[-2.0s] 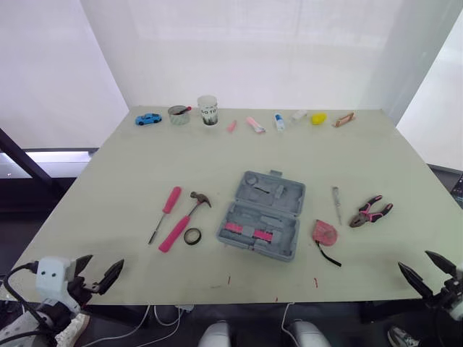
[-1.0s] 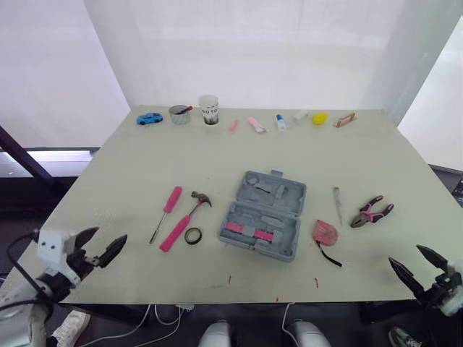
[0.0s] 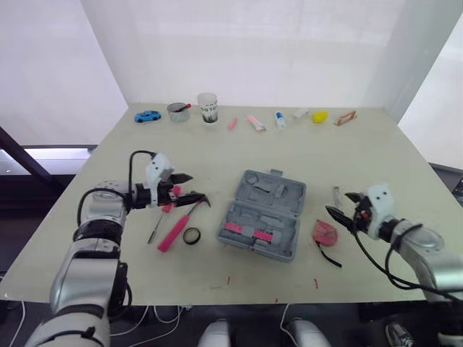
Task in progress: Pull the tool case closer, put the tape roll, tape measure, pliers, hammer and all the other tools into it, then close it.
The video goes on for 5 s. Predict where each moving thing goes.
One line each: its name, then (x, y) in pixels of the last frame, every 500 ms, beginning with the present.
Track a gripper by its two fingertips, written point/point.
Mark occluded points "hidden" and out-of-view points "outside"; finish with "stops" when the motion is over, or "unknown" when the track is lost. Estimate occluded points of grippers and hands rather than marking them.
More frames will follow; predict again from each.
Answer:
grey tool case: (262, 215) (262, 215) (262, 215) (262, 215) (262, 215) (264, 218) (266, 227) (268, 236) (274, 245) (276, 254) (274, 263)
left gripper: (193, 178)/(205, 195) (208, 184)/(216, 195) (223, 191)/(227, 194) (227, 196)/(230, 200) (229, 198)/(232, 201) (232, 203)/(235, 205) (235, 213)/(237, 215) (235, 224)/(237, 227) (237, 238)/(238, 242) (237, 249)/(237, 253) (235, 257)/(234, 262)
right gripper: (344, 194)/(326, 207) (326, 205)/(315, 213) (308, 215)/(305, 218) (298, 215)/(295, 216) (297, 215)/(295, 216) (298, 217)/(296, 219) (301, 225)/(299, 227) (304, 234)/(302, 236) (308, 240)/(307, 243) (310, 248)/(309, 251) (309, 256)/(308, 259)

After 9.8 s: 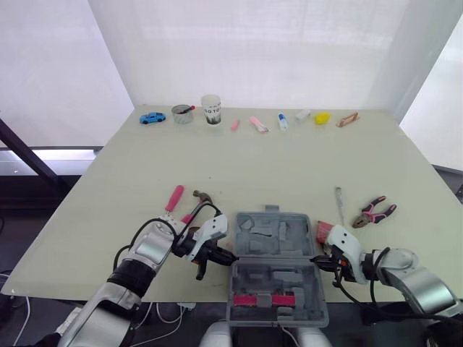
left gripper: (239, 258)/(237, 262) (239, 258)/(237, 262) (238, 258)/(237, 262) (238, 258)/(237, 262) (237, 259)/(236, 263) (237, 260)/(235, 264) (237, 260)/(235, 264) (237, 260)/(235, 264) (236, 260)/(235, 264) (225, 259)/(224, 263) (190, 247)/(190, 250)
right gripper: (310, 259)/(310, 261) (310, 259)/(310, 261) (310, 260)/(310, 262) (310, 260)/(310, 263) (310, 261)/(309, 264) (309, 261)/(308, 264) (309, 262)/(308, 264) (309, 262)/(308, 265) (312, 262)/(311, 265) (320, 257)/(319, 260) (336, 252)/(334, 254)

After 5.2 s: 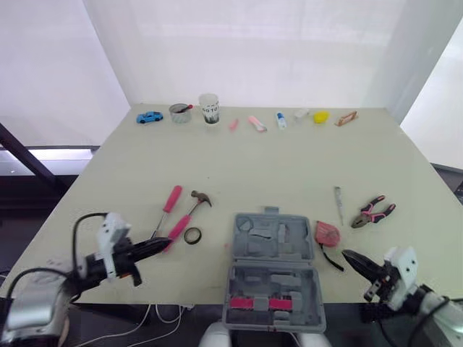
left gripper: (171, 239)/(172, 241) (129, 241)/(150, 252) (96, 264)/(119, 275) (136, 245)/(151, 268) (179, 217)/(178, 265) (192, 208)/(177, 264) (204, 221)/(180, 260) (200, 227)/(184, 253) (203, 227)/(194, 238) (217, 217)/(209, 228) (231, 207)/(224, 219)
right gripper: (344, 250)/(341, 252) (406, 254)/(383, 274) (429, 256)/(409, 272) (393, 237)/(380, 262) (343, 225)/(341, 261) (327, 218)/(328, 256) (326, 217)/(328, 254) (329, 220)/(330, 257) (333, 220)/(333, 257) (338, 219)/(336, 255) (343, 218)/(339, 253)

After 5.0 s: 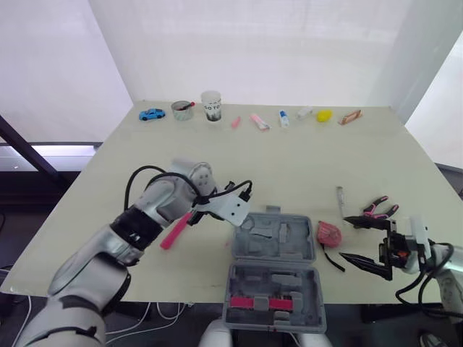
left gripper: (231, 207)/(224, 219) (239, 210)/(232, 222) (246, 213)/(240, 226) (252, 216)/(246, 228) (251, 216)/(245, 229) (250, 216)/(244, 229) (251, 215)/(243, 234) (252, 213)/(242, 239) (253, 206)/(248, 226) (254, 198)/(253, 214) (252, 204)/(253, 213)
right gripper: (343, 218)/(339, 253) (350, 221)/(346, 256) (357, 223)/(353, 259) (363, 226)/(358, 261) (362, 226)/(357, 261) (361, 226)/(355, 261) (361, 226)/(355, 261) (361, 226)/(354, 260) (358, 224)/(350, 258) (354, 222)/(346, 255) (349, 219)/(340, 252)

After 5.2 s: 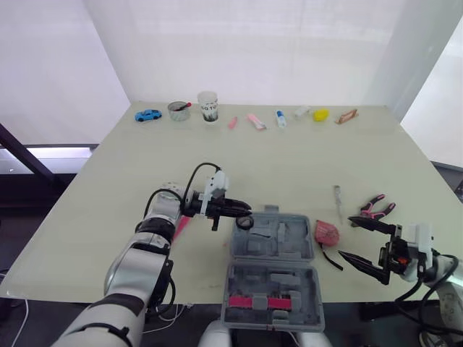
left gripper: (251, 208)/(252, 213) (255, 214)/(256, 218) (255, 218)/(256, 222) (254, 214)/(255, 220) (253, 207)/(254, 212) (219, 211)/(226, 222) (162, 224)/(179, 244) (113, 266)/(136, 280) (121, 254)/(142, 273) (180, 218)/(191, 250) (219, 212)/(221, 252)
right gripper: (347, 218)/(338, 251) (345, 217)/(334, 249) (344, 217)/(333, 250) (344, 217)/(333, 249) (344, 216)/(333, 248) (360, 219)/(345, 248) (386, 226)/(366, 247) (420, 257)/(396, 273) (419, 260)/(394, 276) (374, 239)/(348, 256) (352, 252)/(326, 264)

